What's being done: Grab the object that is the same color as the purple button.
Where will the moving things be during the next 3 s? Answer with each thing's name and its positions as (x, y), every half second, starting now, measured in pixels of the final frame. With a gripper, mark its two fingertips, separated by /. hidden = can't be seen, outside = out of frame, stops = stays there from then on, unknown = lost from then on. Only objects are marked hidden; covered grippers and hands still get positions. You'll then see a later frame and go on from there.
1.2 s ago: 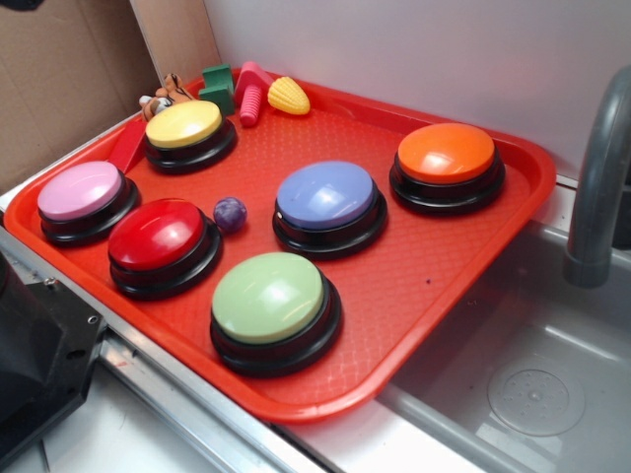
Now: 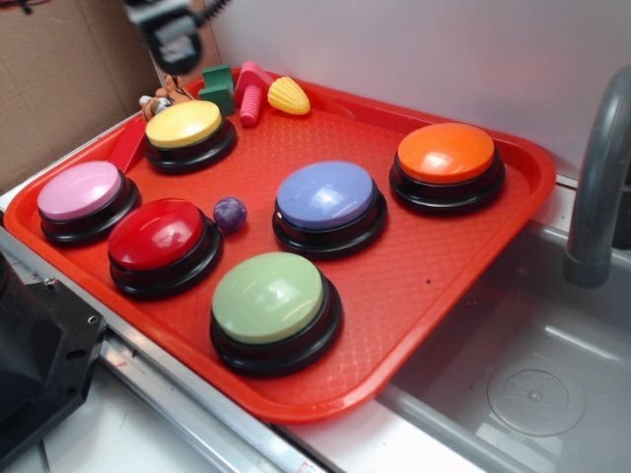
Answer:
robot's right gripper: (171, 29)/(195, 69) (200, 103)/(219, 150) (217, 147)/(232, 196) (220, 176)/(233, 223) (227, 204)/(240, 248) (225, 213)/(235, 243) (204, 151)/(222, 174)

